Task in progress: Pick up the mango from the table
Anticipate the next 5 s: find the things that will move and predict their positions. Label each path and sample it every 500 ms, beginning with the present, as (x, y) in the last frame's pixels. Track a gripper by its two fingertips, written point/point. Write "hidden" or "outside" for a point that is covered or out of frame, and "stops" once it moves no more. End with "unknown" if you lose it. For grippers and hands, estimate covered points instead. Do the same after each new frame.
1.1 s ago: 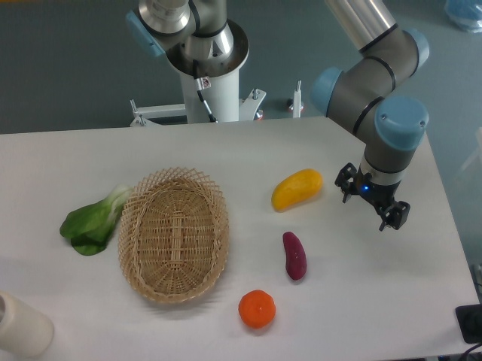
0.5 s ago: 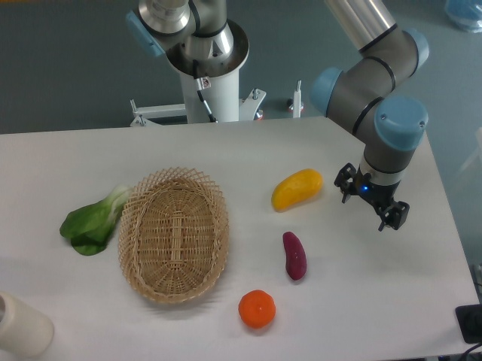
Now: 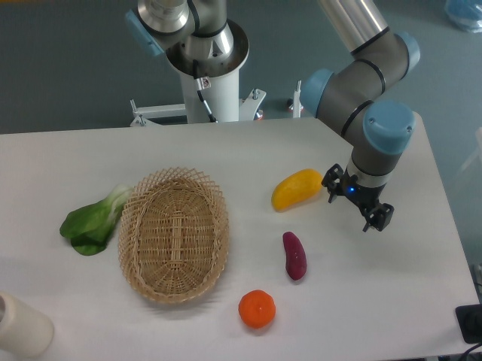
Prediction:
yellow mango: (297, 190) (297, 190) (297, 190) (297, 190) (297, 190) (297, 190) (297, 190) (301, 190) (310, 193) (327, 203) (348, 217)
gripper: (363, 227)/(331, 201) (340, 217)/(310, 191) (314, 205)/(287, 179) (303, 200)/(278, 172) (303, 200)/(279, 172) (301, 200)/(278, 172) (299, 202)/(276, 175) (296, 198)/(285, 185) (305, 201)/(295, 189) (320, 209)/(308, 197) (346, 229)/(331, 218)

